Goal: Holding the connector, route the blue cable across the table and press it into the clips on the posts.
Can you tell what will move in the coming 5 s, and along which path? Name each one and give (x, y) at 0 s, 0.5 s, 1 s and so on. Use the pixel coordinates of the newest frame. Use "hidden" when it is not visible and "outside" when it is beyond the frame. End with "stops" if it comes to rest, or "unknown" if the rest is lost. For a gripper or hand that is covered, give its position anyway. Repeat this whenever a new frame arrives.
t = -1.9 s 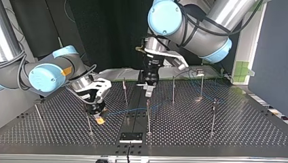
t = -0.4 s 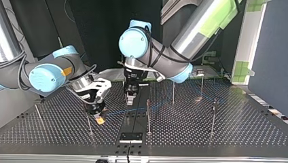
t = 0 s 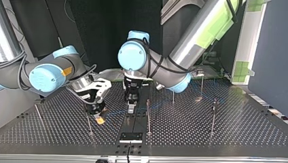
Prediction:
blue cable with connector: (164, 98) (164, 98) (164, 98) (164, 97) (164, 97) (163, 96) (163, 94) (163, 92) stops
robot's left gripper: (130, 109) (130, 112) (130, 113) (131, 113) (132, 103) (137, 96) (135, 90) (137, 85) (141, 70) (136, 72) (138, 78)
robot's right gripper: (103, 116) (104, 116) (103, 116) (104, 116) (107, 109) (110, 97) (111, 87) (110, 79) (110, 75) (109, 76) (108, 77)

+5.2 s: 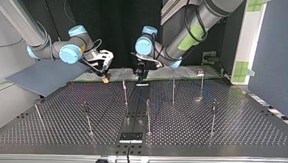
robot's left gripper: (136, 79) (136, 86) (136, 87) (140, 95) (139, 92) (134, 84) (129, 74) (115, 71) (111, 72) (106, 76) (106, 77)
robot's right gripper: (108, 78) (107, 79) (104, 81) (101, 86) (96, 88) (94, 87) (94, 87) (94, 85) (91, 85) stops

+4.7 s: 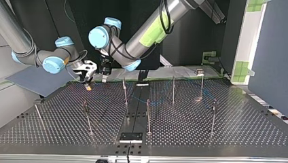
robot's left gripper: (104, 79) (107, 78) (108, 79) (110, 81) (112, 74) (110, 74) (110, 80) (115, 85) (111, 82) (110, 83) (108, 87)
robot's right gripper: (91, 85) (92, 85) (93, 85) (92, 85) (90, 86) (91, 86) (92, 86) (92, 86) (92, 86) (90, 88) (82, 95)

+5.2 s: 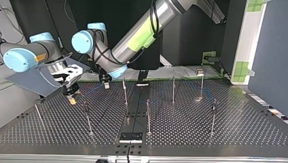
robot's left gripper: (107, 88) (101, 87) (103, 94) (101, 100) (100, 108) (99, 114) (104, 117) (102, 115) stops
robot's right gripper: (77, 98) (78, 98) (73, 102) (73, 102) (71, 103) (72, 104) (69, 111) (71, 111) stops

